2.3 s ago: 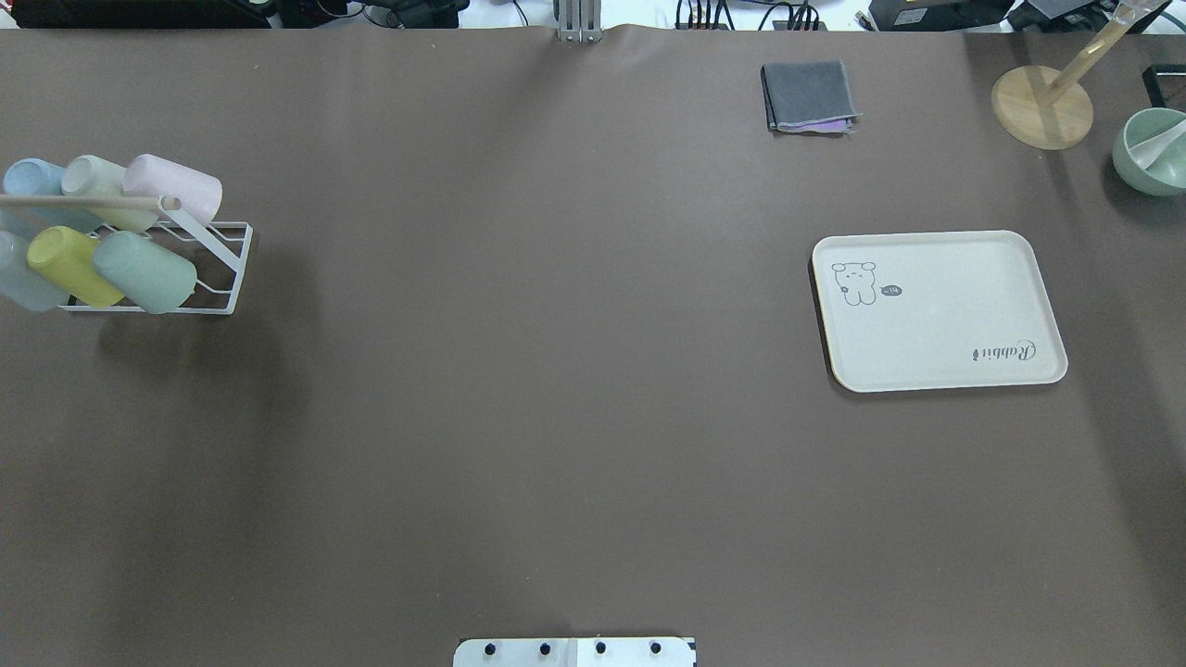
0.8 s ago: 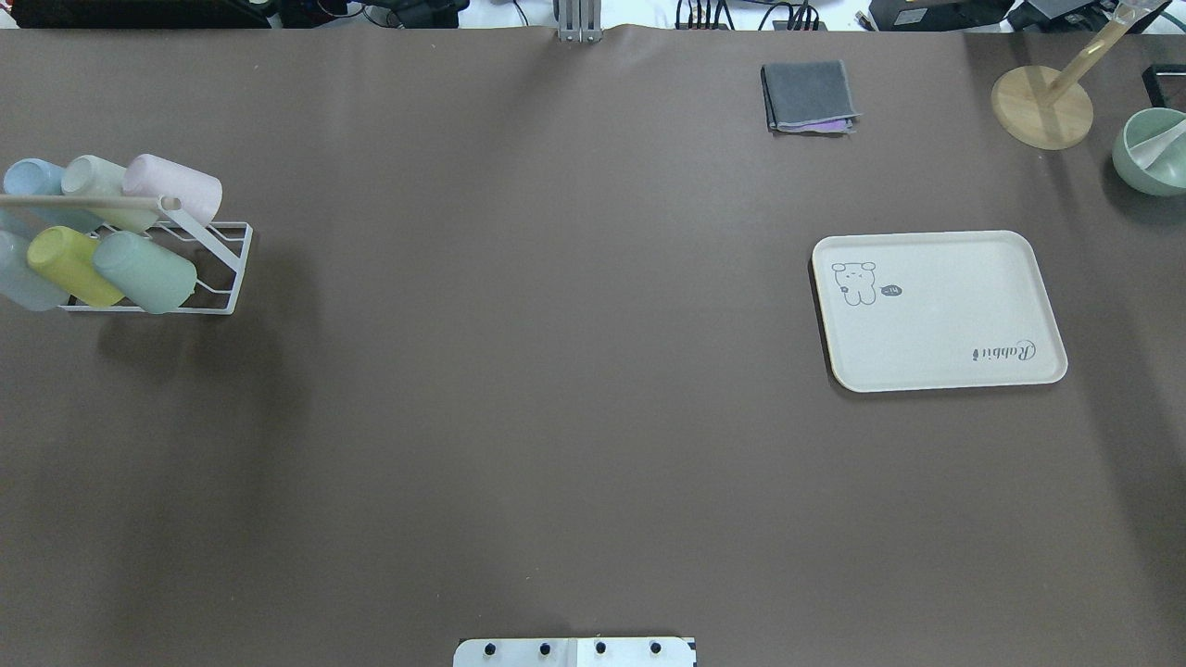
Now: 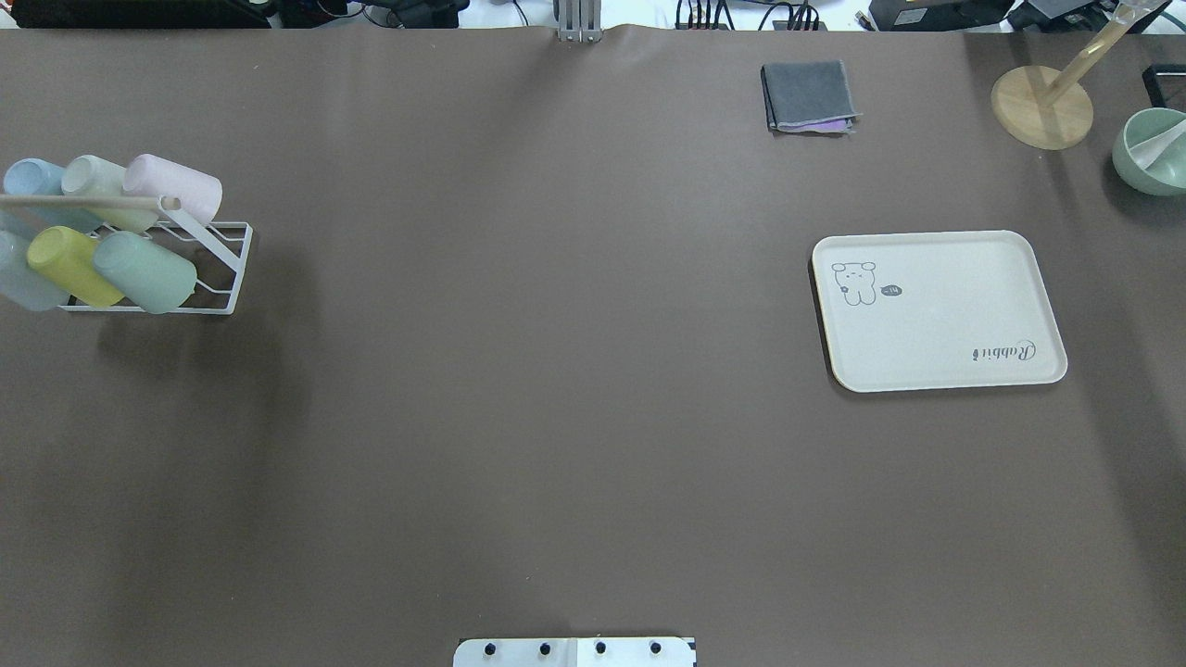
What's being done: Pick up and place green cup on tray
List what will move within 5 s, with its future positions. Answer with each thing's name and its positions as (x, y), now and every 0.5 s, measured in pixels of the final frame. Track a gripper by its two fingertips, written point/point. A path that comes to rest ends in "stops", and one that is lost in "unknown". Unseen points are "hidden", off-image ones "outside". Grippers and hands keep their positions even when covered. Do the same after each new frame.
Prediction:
robot's left gripper: outside outside outside outside outside outside outside outside outside outside (3, 349)/(50, 424)
robot's right gripper: outside outside outside outside outside outside outside (1107, 310)/(1159, 300) (1058, 285)/(1108, 278) (1042, 281)/(1081, 275) (1023, 278)/(1056, 274)

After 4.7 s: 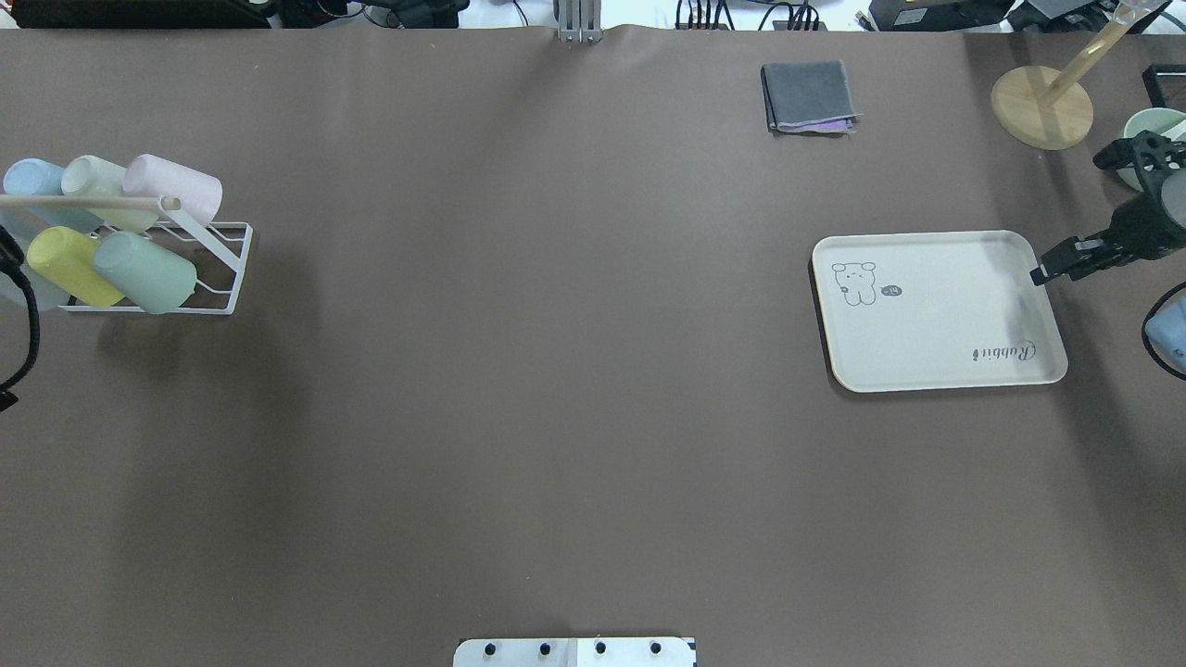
white rabbit tray: (940, 311) (940, 311) (939, 311) (934, 313) (932, 314) (929, 318) (926, 323) (862, 297) (711, 289) (587, 311) (569, 333)
robot's left gripper: outside/(3, 406) (33, 359)/(77, 434) (114, 408)/(148, 489) (113, 422)/(122, 504) (123, 396)/(84, 457) (104, 392)/(44, 437) (117, 389)/(50, 423) (144, 335)/(77, 368) (159, 294)/(91, 328) (172, 288)/(101, 320) (166, 279)/(93, 309)
robot's right gripper: (1036, 279)/(1072, 274) (1020, 279)/(1053, 275) (1023, 282)/(1042, 279) (1027, 282)/(1036, 281) (1024, 283)/(1033, 281) (1024, 283)/(1032, 282) (1021, 279)/(1024, 279) (968, 255)/(971, 255) (814, 249)/(817, 249) (695, 282)/(698, 282) (658, 313)/(662, 313)

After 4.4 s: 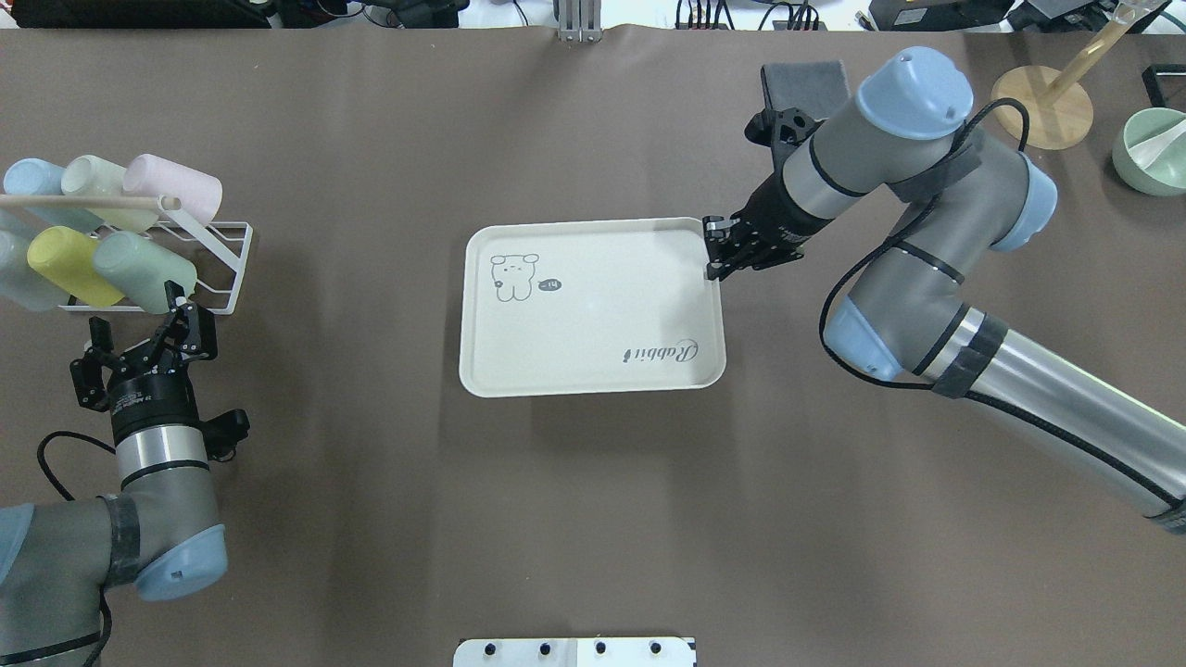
white rabbit tray: (591, 306) (573, 328) (555, 350) (538, 372) stops
robot's left gripper: (170, 287)/(100, 320) (170, 282)/(97, 312) (158, 272)/(85, 303) (167, 266)/(95, 297) (165, 263)/(92, 293) (163, 255)/(92, 286) (161, 252)/(92, 283) (155, 252)/(99, 277) (157, 251)/(107, 274) (161, 245)/(111, 267) (159, 238)/(108, 260)
robot's right gripper: (717, 273)/(721, 273) (660, 307)/(664, 308) (655, 328)/(660, 329) (655, 324)/(690, 325) (689, 288)/(751, 294) (818, 235)/(883, 233) (978, 221)/(1055, 218) outside outside outside outside

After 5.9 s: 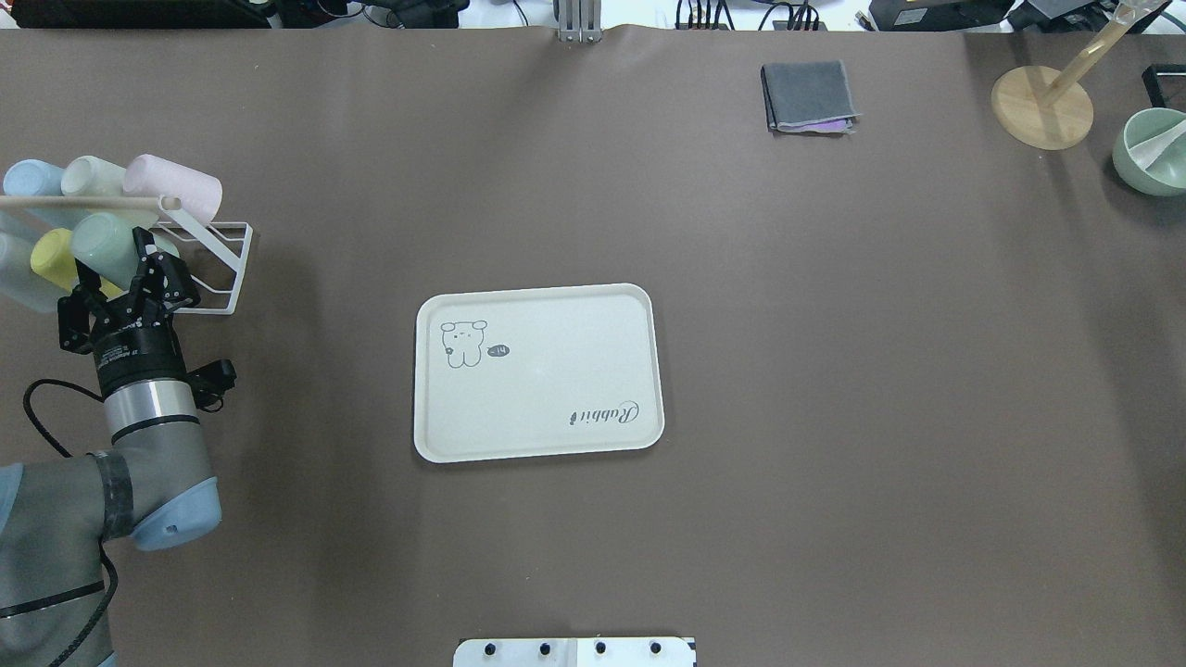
green cup: (124, 252) (73, 232) (23, 210) (33, 167) (121, 208) (186, 263) (311, 283) (435, 303) (493, 307) (541, 309) (565, 315)
robot's left gripper: (129, 230)/(76, 253) (89, 212)/(36, 237) (12, 184)/outside (28, 132)/outside (123, 182)/(115, 232) (234, 259)/(249, 311) (344, 273)/(373, 324) (418, 292)/(460, 336) (464, 303)/(506, 338) (524, 306)/(564, 338) (553, 314)/(591, 345)

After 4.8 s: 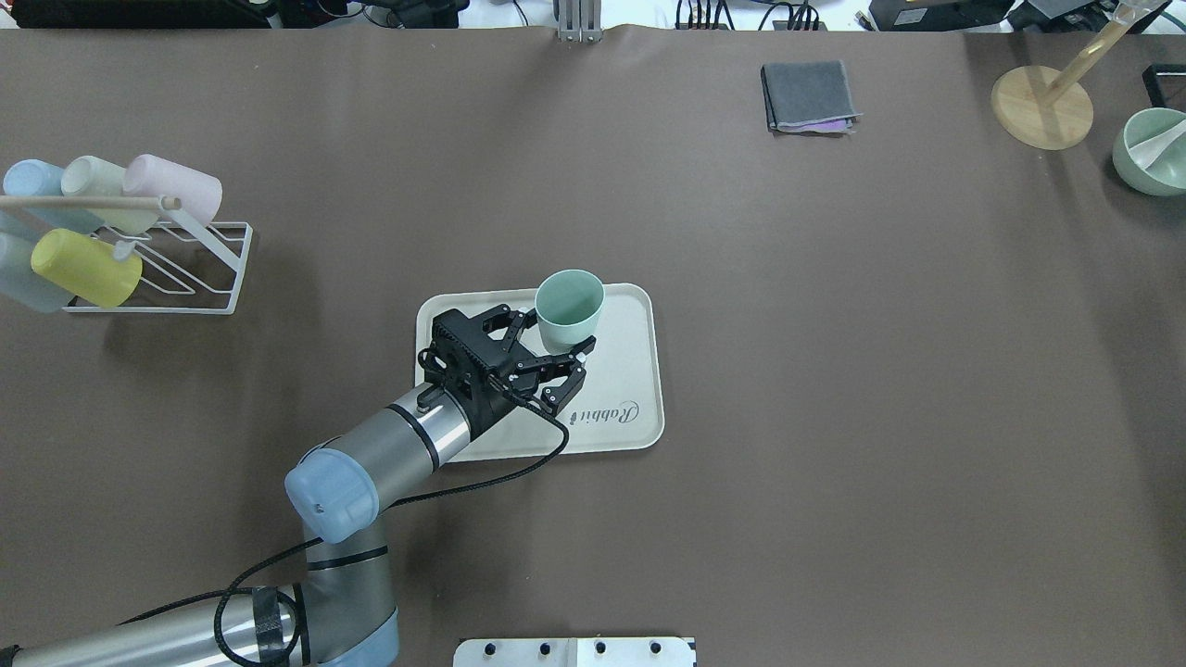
green cup: (569, 311) (560, 321) (552, 333) (542, 344) (536, 352) stops
robot's left gripper: (549, 310)/(588, 341) (543, 321)/(579, 352) (528, 330)/(564, 360) (530, 330)/(566, 360) (509, 332)/(560, 375) (479, 333)/(532, 377) (483, 326)/(543, 375) (498, 325)/(557, 382) (348, 255)/(406, 298) (123, 141)/(186, 175) outside/(0, 123)

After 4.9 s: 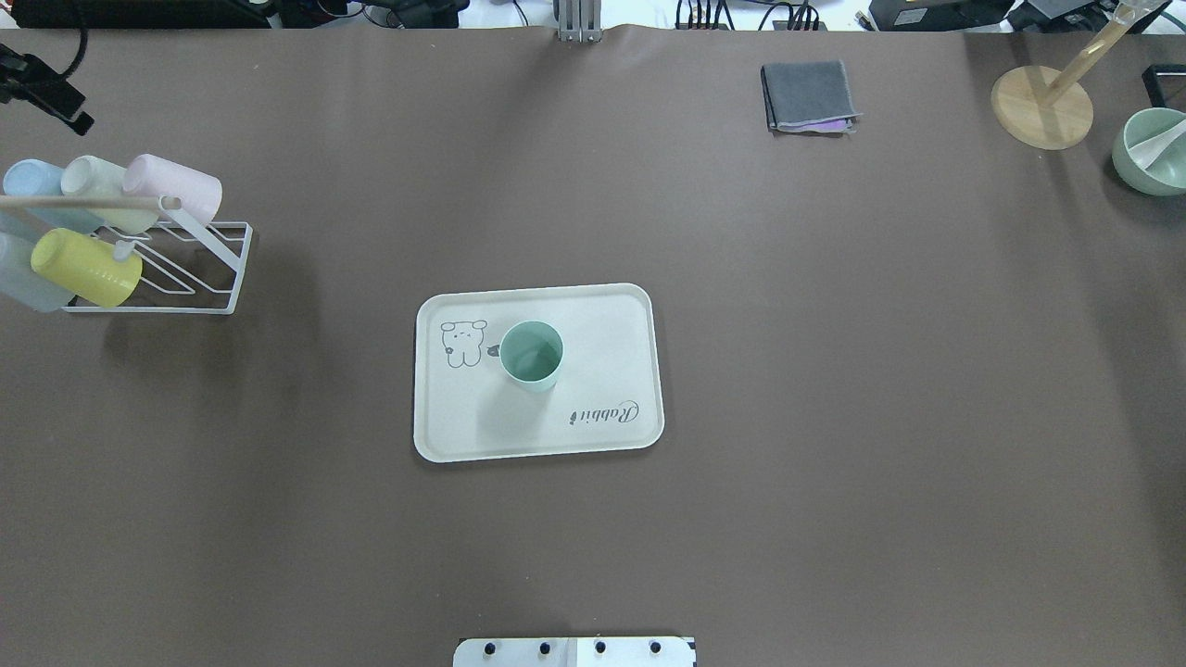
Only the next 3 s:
robot's left gripper: outside/(29, 127) outside outside outside outside outside outside

